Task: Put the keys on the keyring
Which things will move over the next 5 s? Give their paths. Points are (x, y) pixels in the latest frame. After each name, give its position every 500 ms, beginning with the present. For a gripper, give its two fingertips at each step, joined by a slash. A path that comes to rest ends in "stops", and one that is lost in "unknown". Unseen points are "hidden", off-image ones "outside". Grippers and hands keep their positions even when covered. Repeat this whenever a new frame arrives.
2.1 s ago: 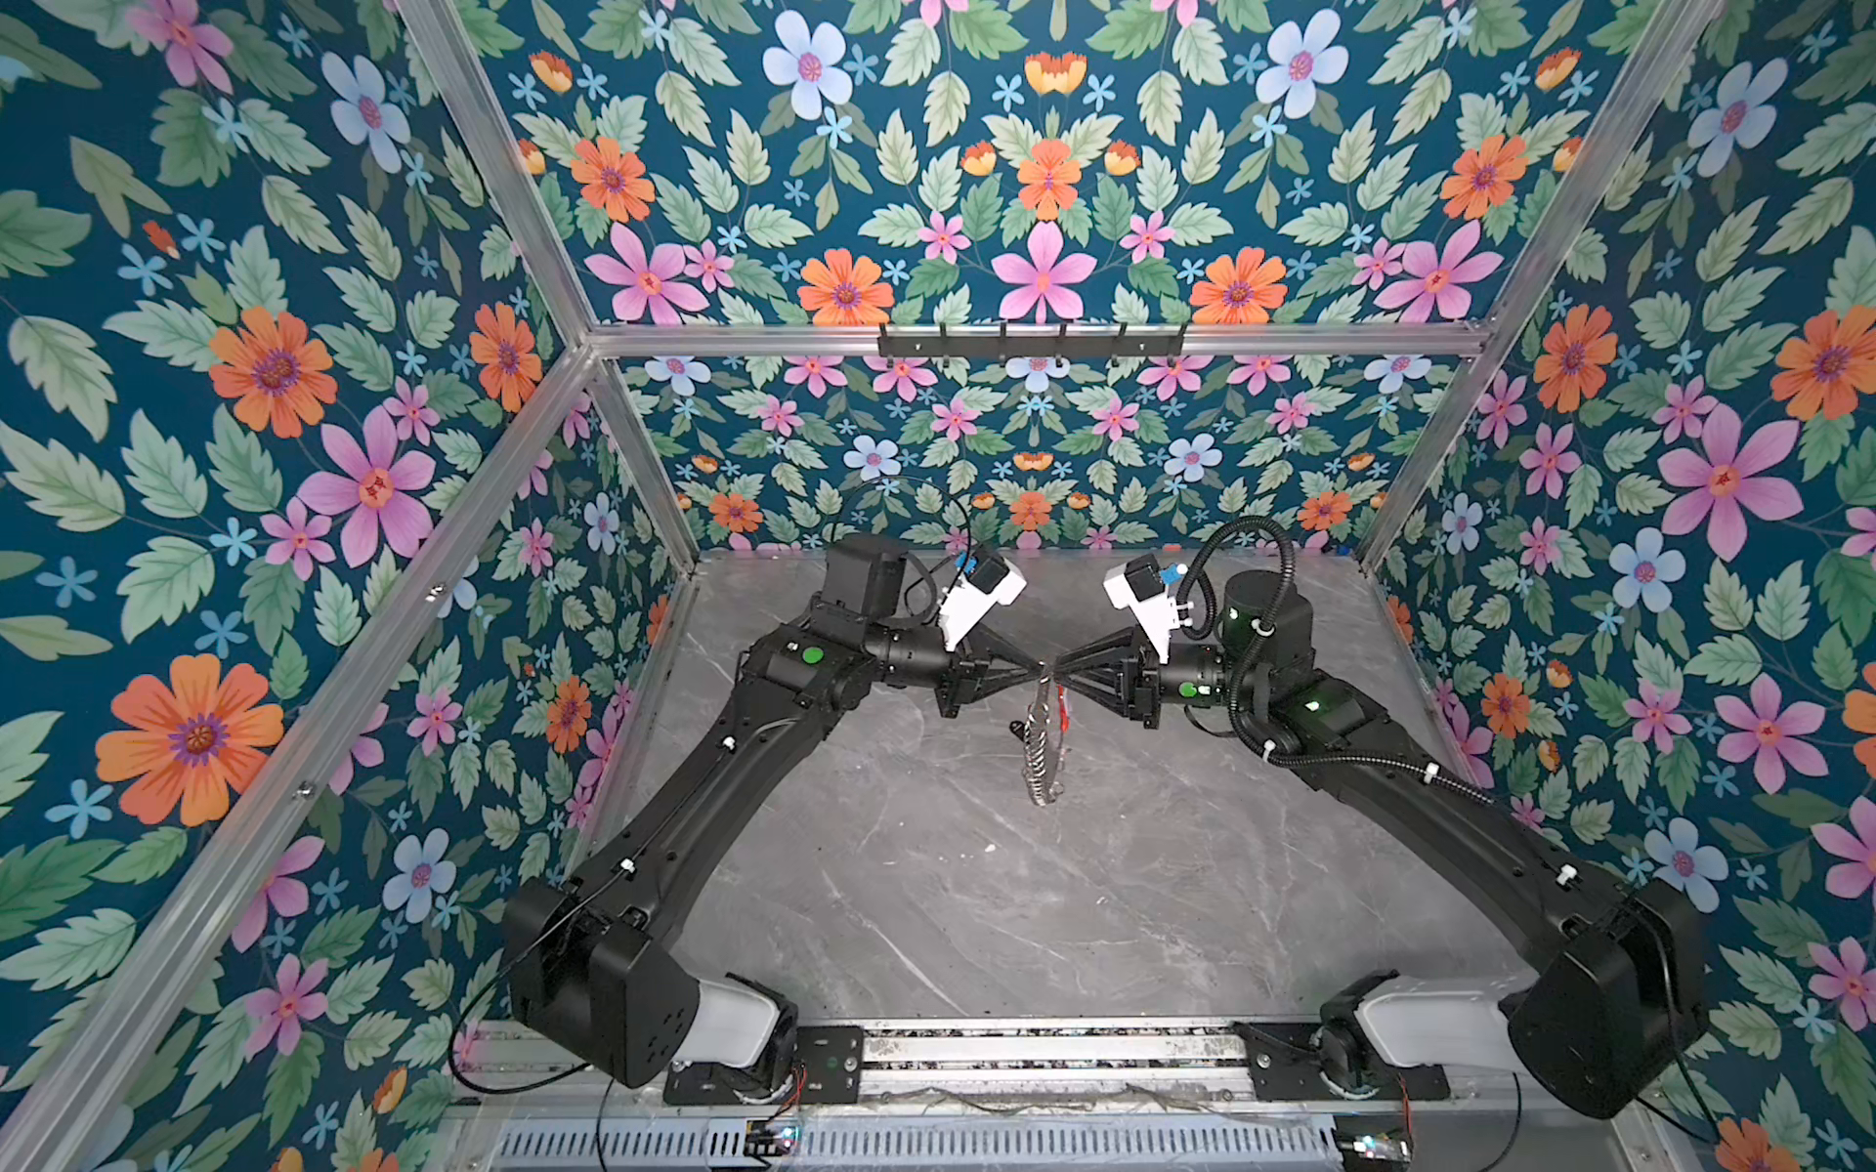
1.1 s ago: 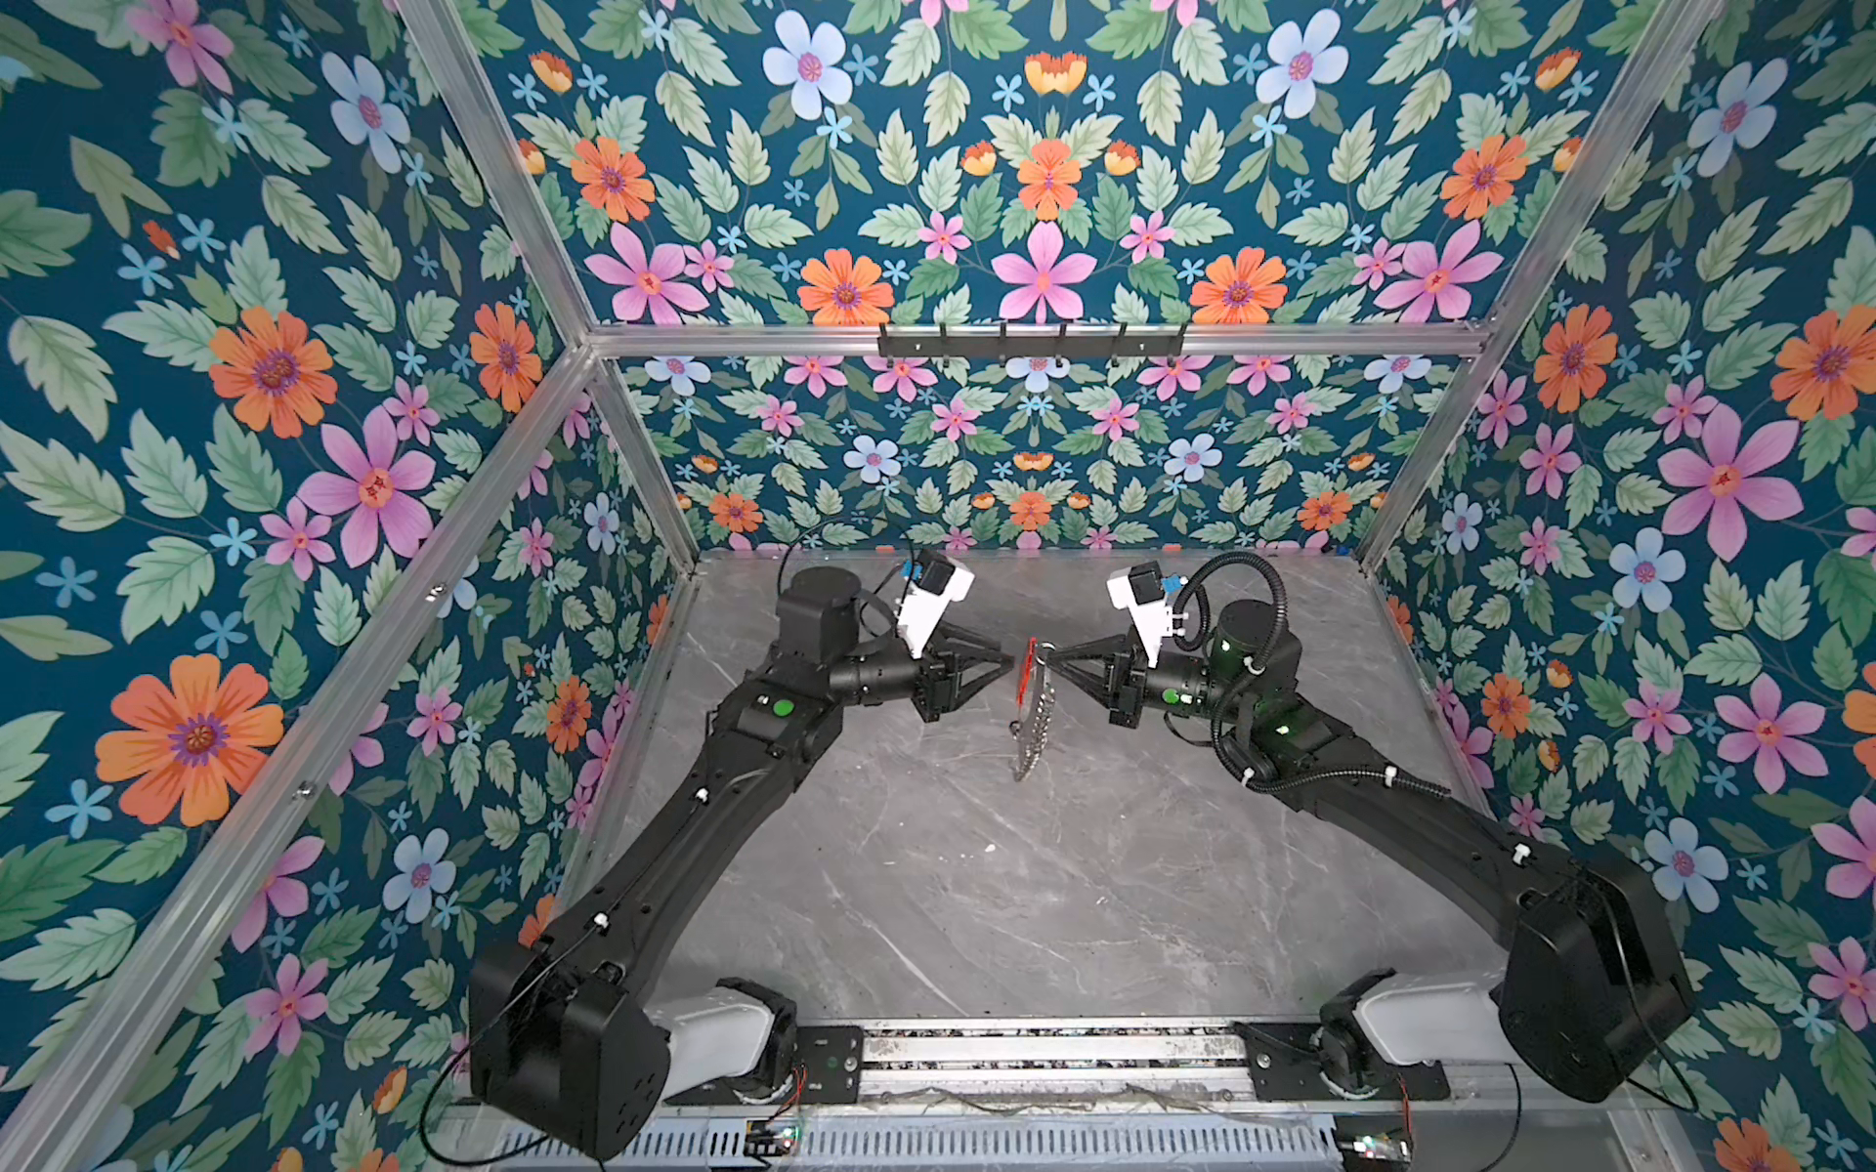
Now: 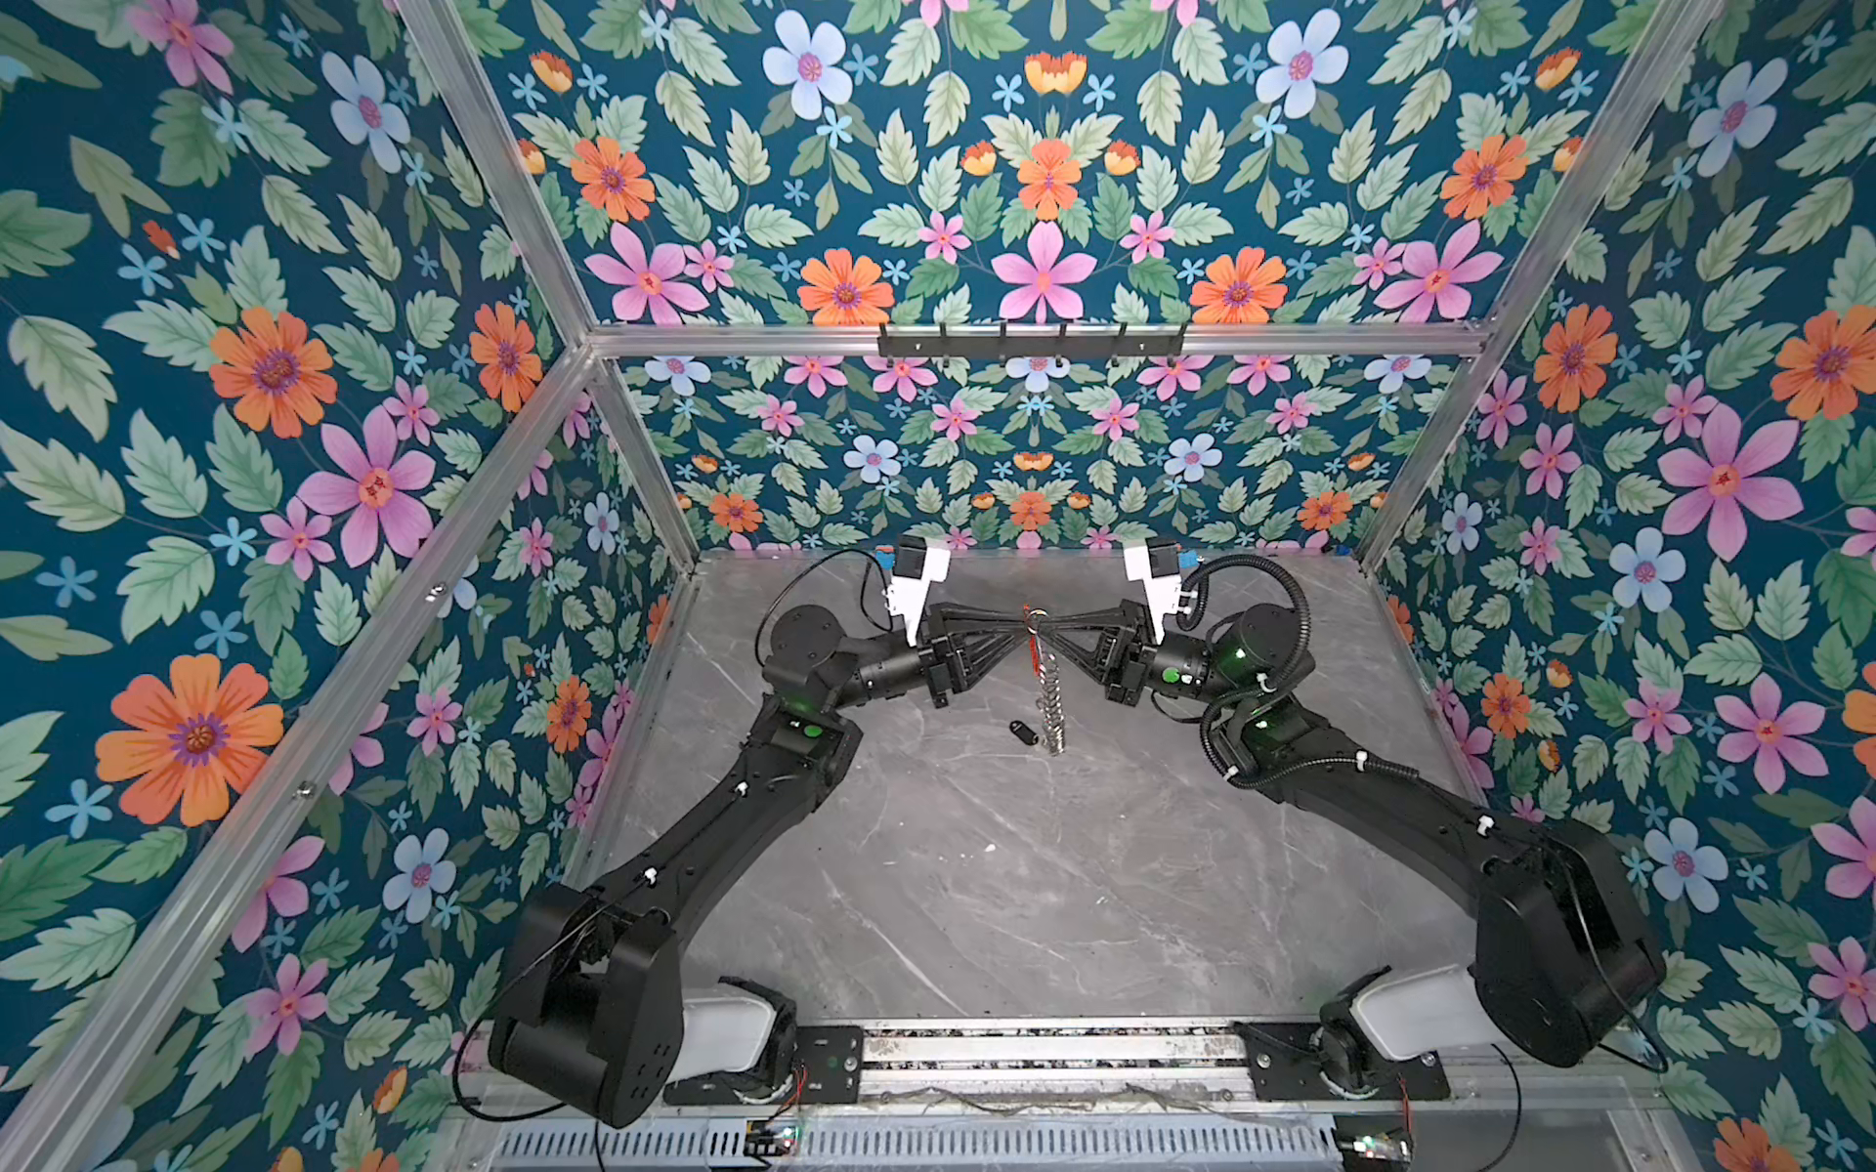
metal keyring plate with red handle: (1046, 686) (1028, 680) (1019, 680) (1013, 689) (992, 730) (958, 762) stops
robot's left gripper: (1022, 621)/(1026, 629) (1027, 619)/(1029, 623) (1026, 617)/(1028, 623) (1024, 625)/(1024, 625) (978, 678)/(978, 678) (951, 711)/(951, 711) stops
robot's right gripper: (1040, 626)/(1040, 626) (1036, 619)/(1036, 619) (1030, 618)/(1030, 618) (1028, 625)/(1028, 625) (1080, 685)/(1098, 681) (1052, 729)/(1076, 723) (1037, 752)/(1064, 748) (1015, 752)/(1040, 751) (1034, 736)/(1053, 733) stops

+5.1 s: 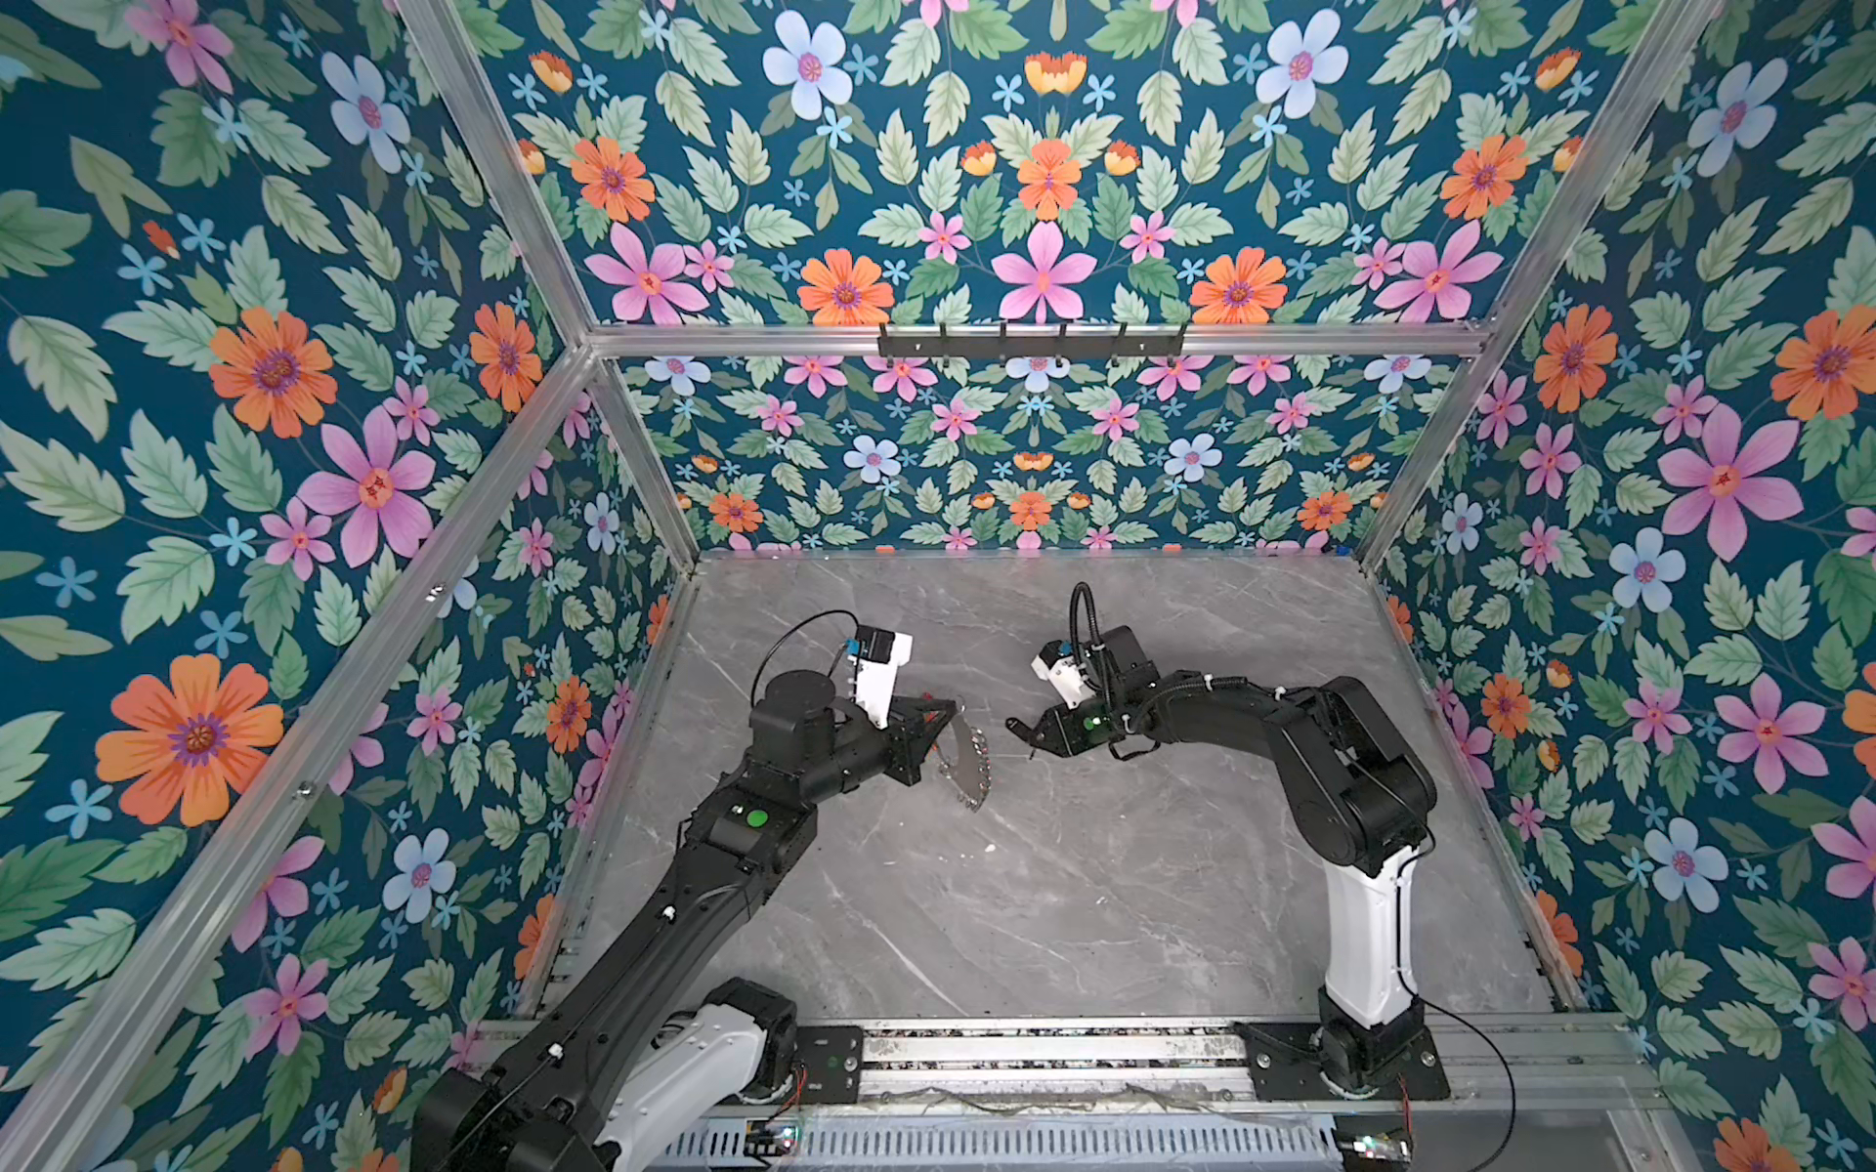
metal keyring plate with red handle: (958, 753) (967, 745) (970, 739) (973, 732) (997, 740) (1021, 748) (1038, 749) stops
key with black tag: (1020, 730) (1033, 717) (1048, 701) (1064, 686) (1058, 698) stops
robot's left gripper: (958, 709)/(958, 709) (958, 707)/(958, 707) (956, 709)/(956, 709) (968, 689)/(968, 689) (1010, 695)/(1010, 695) (1035, 695)/(1035, 695) stops
robot's right gripper: (1032, 741)/(1044, 737) (1036, 740)/(1039, 740) (1044, 739)/(1044, 739) (1070, 671)/(1070, 671) (1065, 689)/(1065, 689) (1057, 705)/(1057, 705) (1052, 698)/(1052, 698) (1051, 688)/(1051, 688) (1057, 680)/(1057, 680) (1069, 681)/(1069, 681) (1055, 689)/(1055, 689)

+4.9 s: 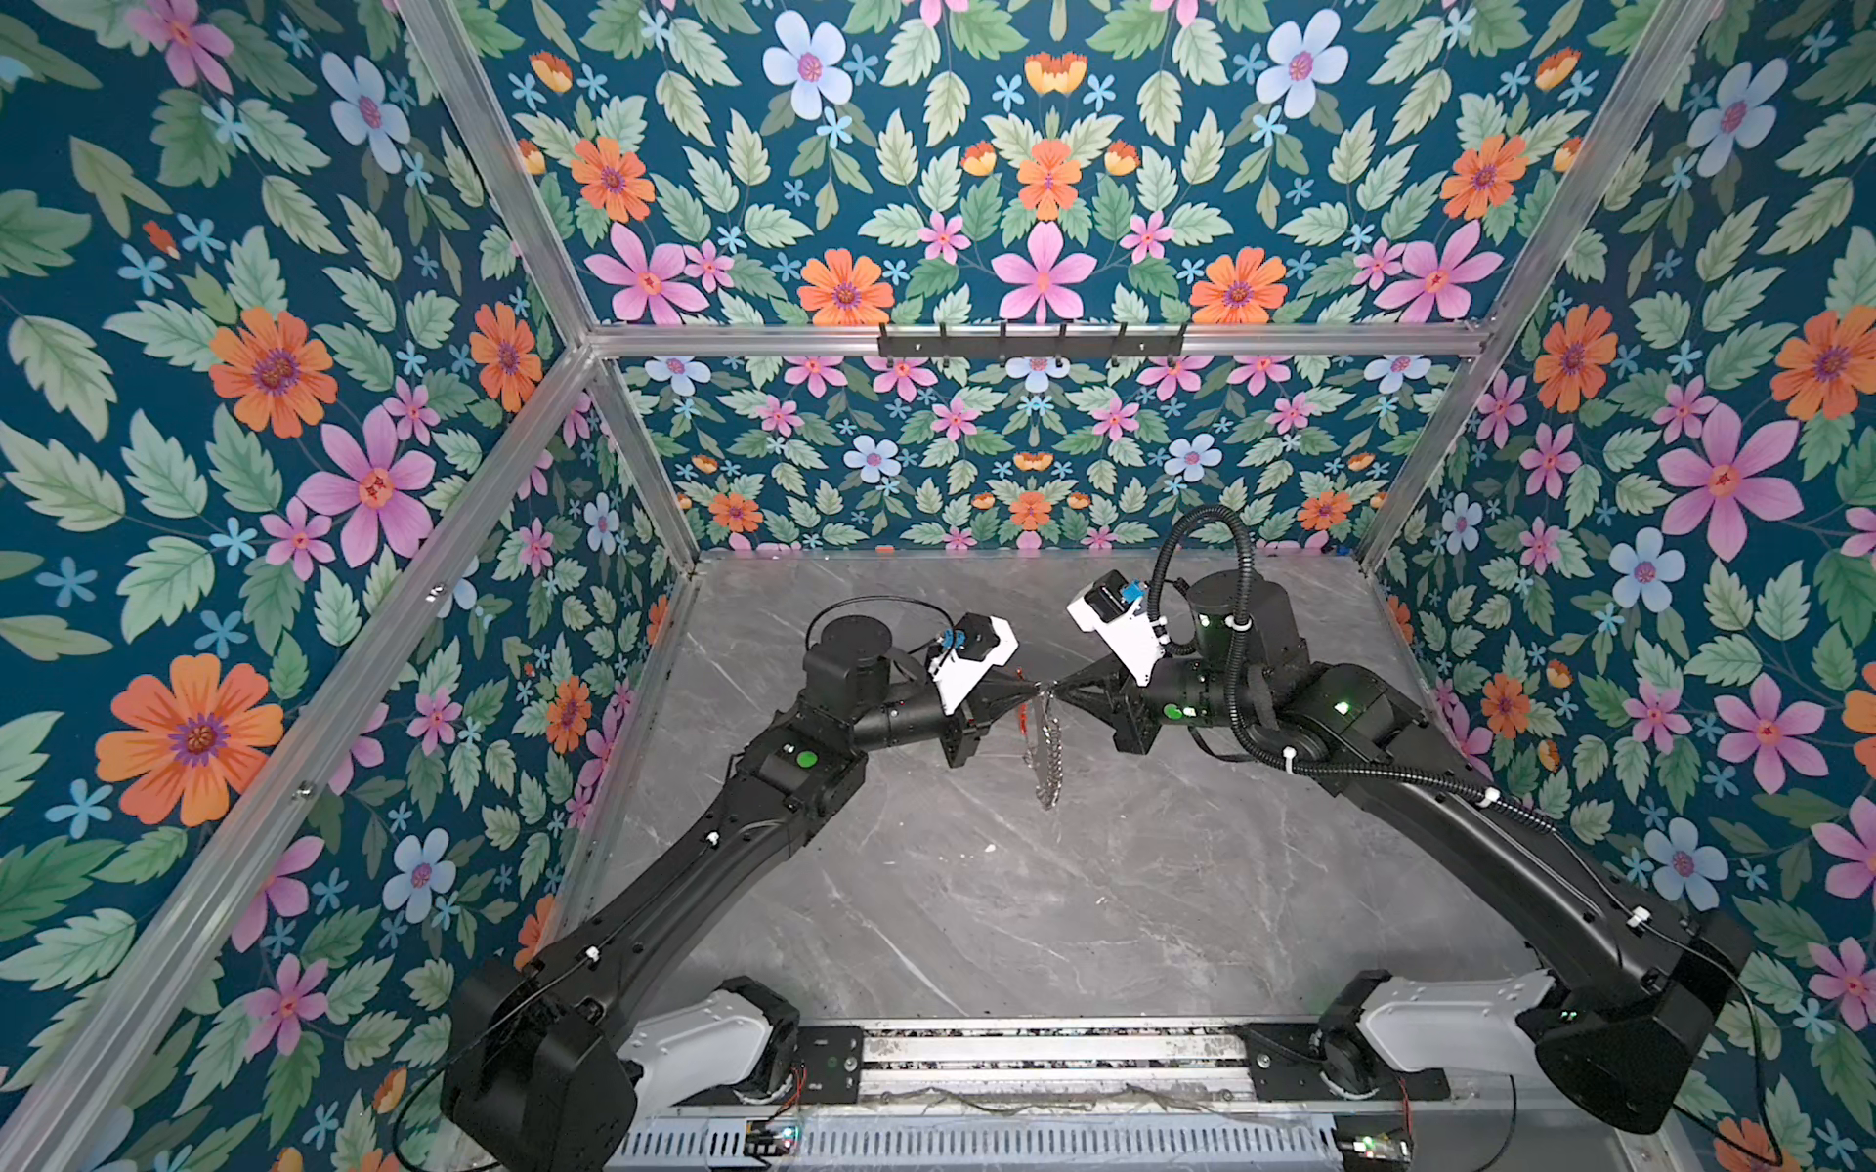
metal keyring plate with red handle: (1044, 747) (1044, 743) (1043, 742) (1042, 744) (1041, 746) (1043, 741) (1046, 726) (1044, 709) stops
key with black tag: (1049, 709) (1048, 705) (1048, 703) (1053, 702) (1058, 701) (1067, 690) (1075, 668) (1059, 668) (1046, 662) stops
robot's left gripper: (1038, 690)/(1038, 690) (1038, 690)/(1038, 690) (1037, 689)/(1037, 689) (1034, 690)/(1034, 690) (1034, 689)/(1034, 689) (1042, 685)/(1042, 685) (1029, 660)/(1029, 660) (1027, 640)/(1027, 640) stops
robot's right gripper: (1057, 690)/(1057, 690) (1050, 685)/(1050, 685) (1054, 680)/(1054, 680) (1055, 681)/(1055, 681) (1062, 686)/(1062, 686) (1071, 679)/(1071, 679) (1084, 650)/(1084, 650) (1066, 656)/(1066, 656) (1055, 641)/(1055, 641) stops

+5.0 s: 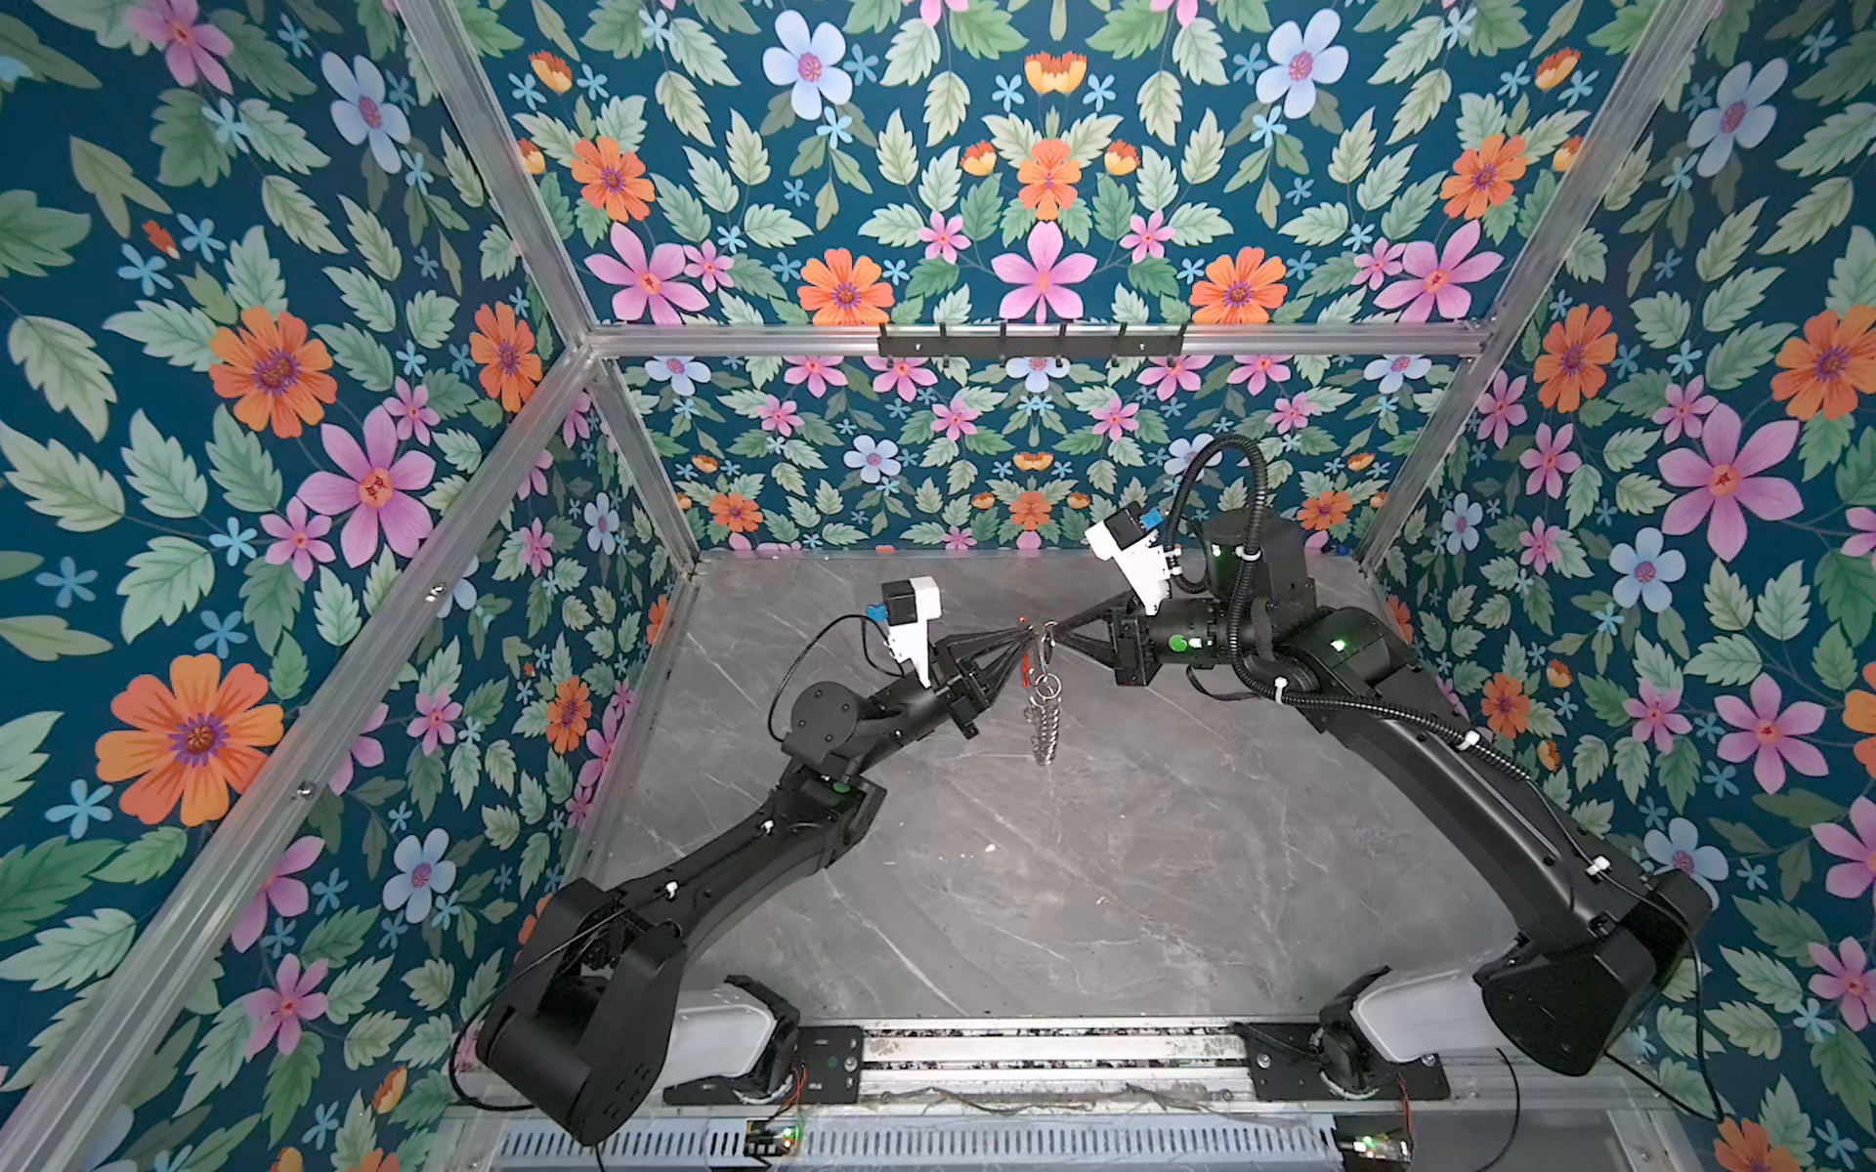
metal keyring plate with red handle: (1041, 697) (1041, 689) (1048, 703) (1049, 706) (1052, 710) (1043, 724) (1041, 746) stops
key with pink tag: hidden hidden hidden (1070, 675) (1060, 677) (1060, 686) (1066, 710) stops
key with black tag: (1046, 650) (1058, 656) (1061, 665) (1063, 669) (1065, 671) (1060, 680) (1059, 704) stops
robot's left gripper: (1031, 634)/(1031, 634) (1033, 636)/(1033, 636) (1046, 640)/(1046, 640) (1048, 639)/(1048, 639) (1047, 637)/(1047, 637) (1036, 633)/(1044, 649) (1047, 655)/(1054, 688) (1047, 673)/(1050, 694) (1049, 667)/(1052, 689) (1056, 681)/(1057, 682) (1055, 690)/(1055, 690)
robot's right gripper: (1058, 631)/(1058, 631) (1060, 641)/(1071, 633) (1074, 635)/(1086, 622) (1066, 647)/(1070, 640) (1065, 640)/(1065, 639) (1069, 636)/(1069, 636) (1066, 673)/(1066, 673) stops

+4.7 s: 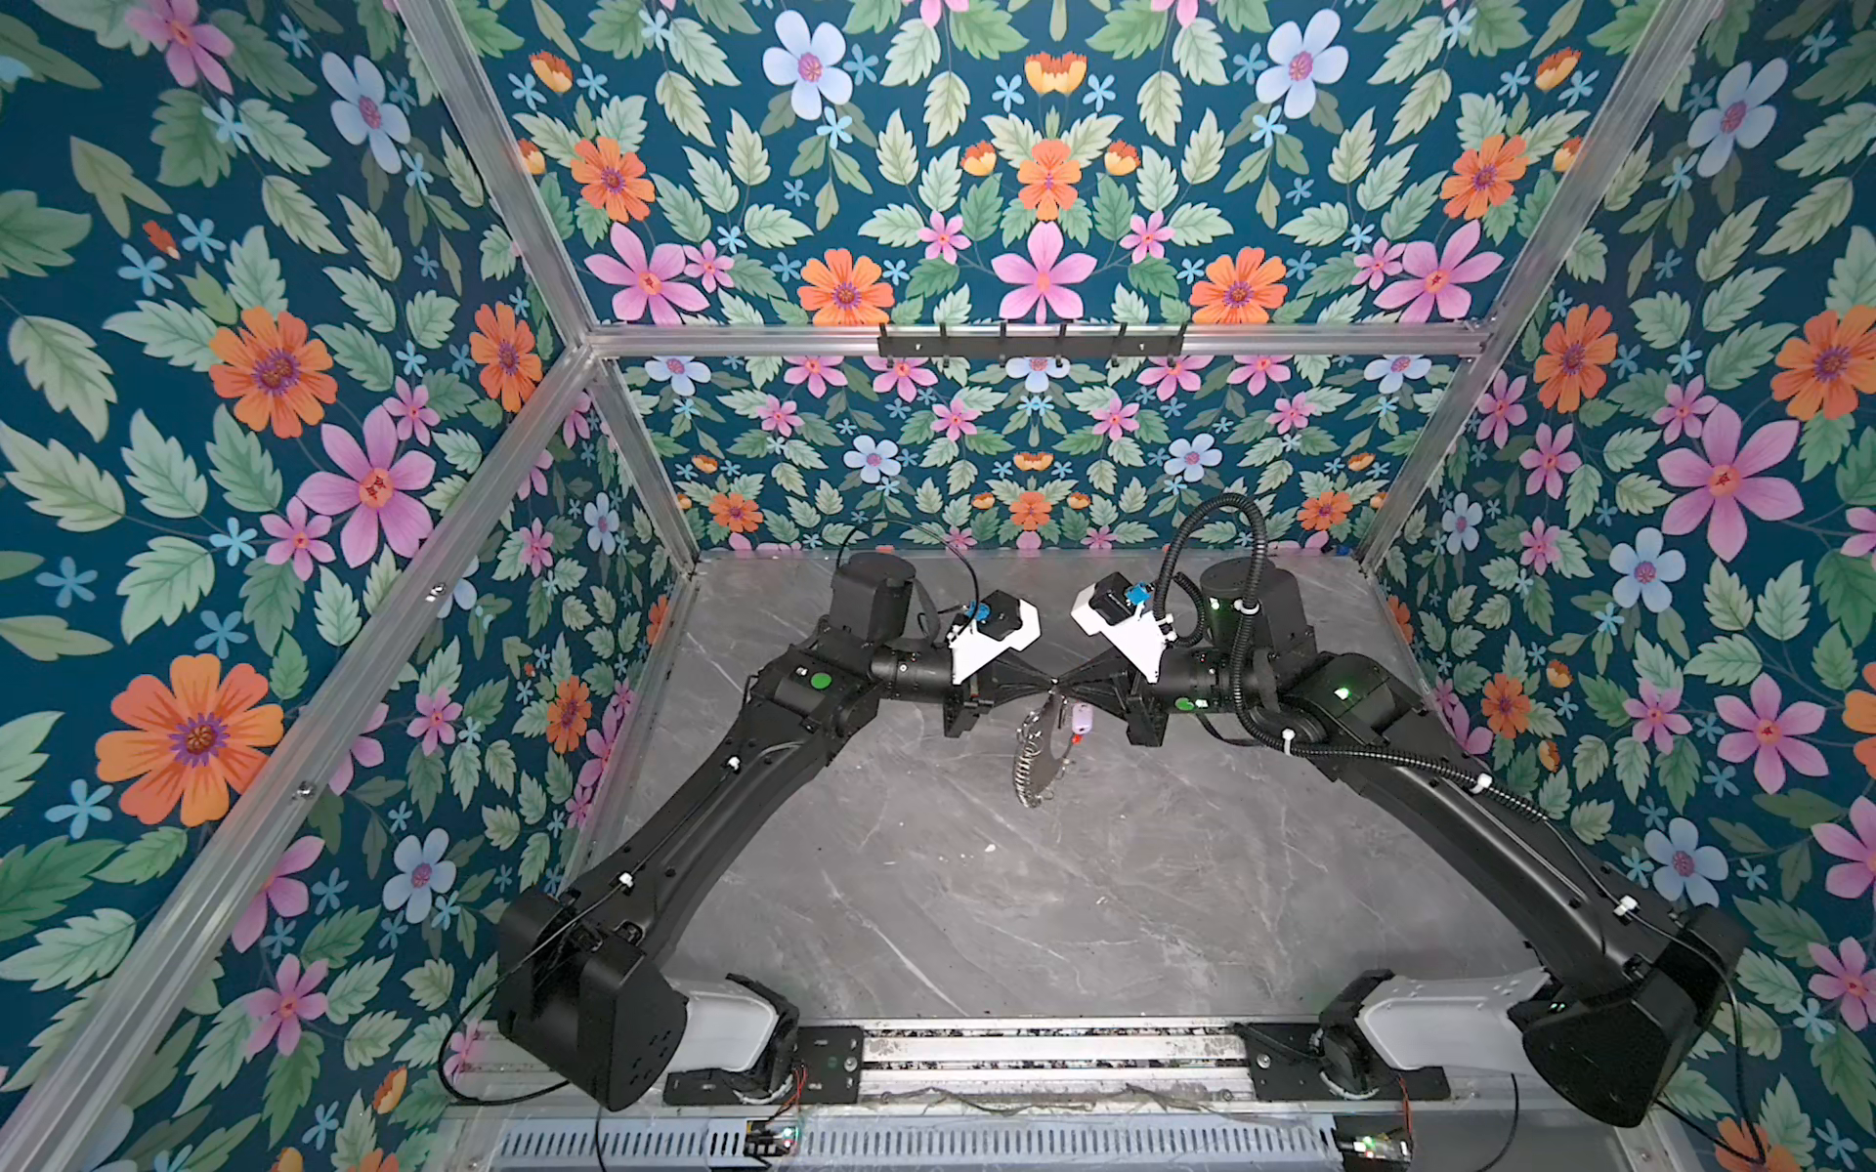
metal keyring plate with red handle: (1041, 747) (1053, 740) (1055, 724) (1055, 705) (1053, 694) (1052, 705) (1055, 712) (1054, 711) (1062, 707) (1070, 703) (1055, 732)
key with pink tag: (1082, 718) (1064, 701) (1061, 688) (1061, 675) (1060, 668) (1061, 673) (1064, 677) (1065, 677) (1069, 675) (1073, 674) (1073, 705)
key with black tag: (1058, 712) (1058, 705) (1059, 690) (1060, 672) (1061, 662) (1065, 665) (1070, 668) (1070, 671) (1072, 671) (1073, 671) (1070, 705)
robot's left gripper: (1055, 686)/(1055, 686) (1052, 685)/(1052, 685) (1044, 664)/(1044, 664) (1051, 645)/(1051, 645) (1054, 642)/(1054, 642) (1051, 644)/(1051, 644) (1059, 649)/(1059, 649) (1061, 647)/(1061, 647) (1061, 638)/(1061, 638) (1047, 640)/(1058, 665) (1054, 656)/(1060, 687)
robot's right gripper: (1059, 686)/(1059, 686) (1069, 663)/(1085, 643) (1090, 632)/(1102, 622) (1077, 640)/(1080, 632) (1073, 637)/(1073, 636) (1073, 638)/(1073, 638) (1072, 649)/(1072, 649) (1081, 639)/(1086, 631) (1069, 638)/(1069, 638) (1076, 649)/(1076, 649) (1069, 685)/(1069, 685)

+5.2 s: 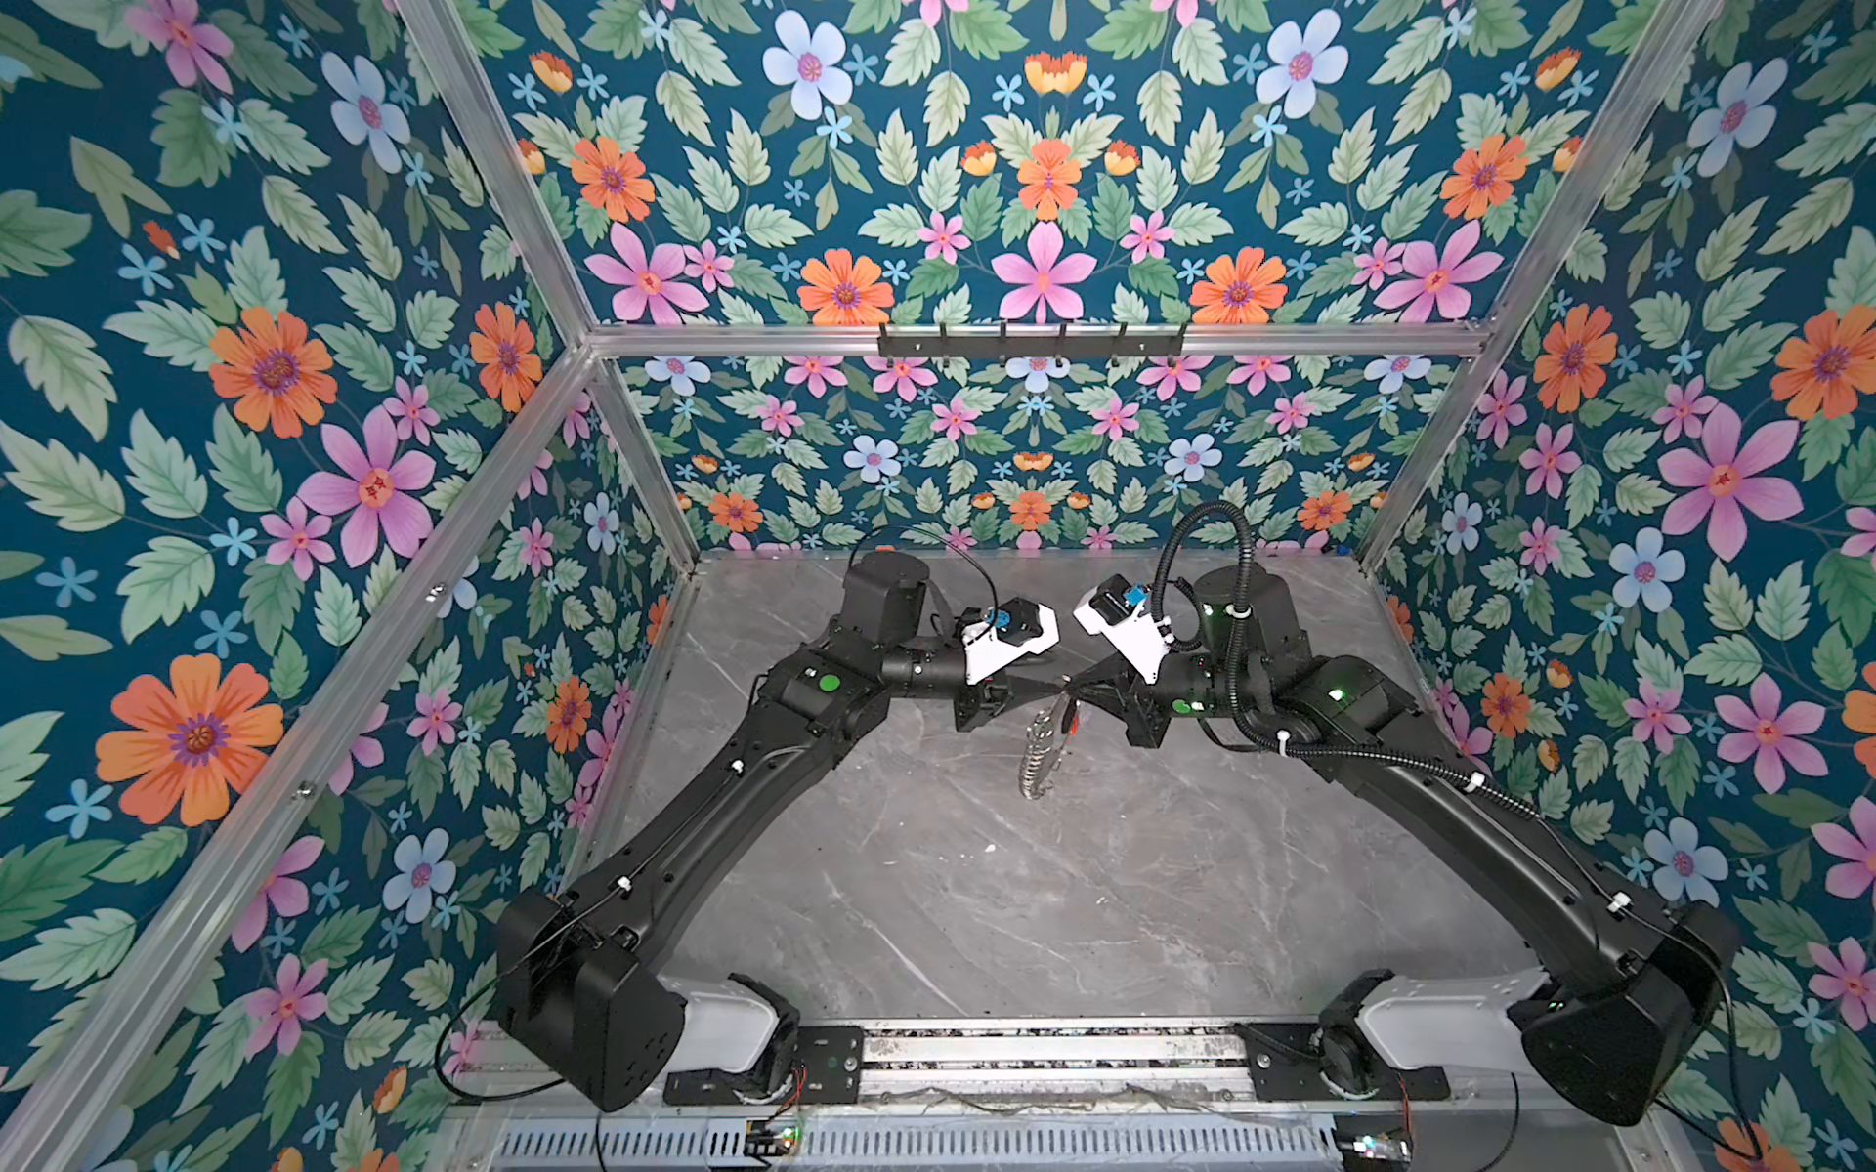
robot's right gripper: (1068, 687)/(1068, 687) (1069, 688)/(1069, 688) (1072, 693)/(1072, 693) (1064, 687)/(1065, 686) (1076, 674)/(1085, 658) (1067, 676)/(1073, 664) (1064, 667)/(1069, 661) (1068, 671)/(1068, 671) (1054, 676)/(1059, 669) (1089, 660)/(1101, 645) (1074, 655)/(1078, 646)

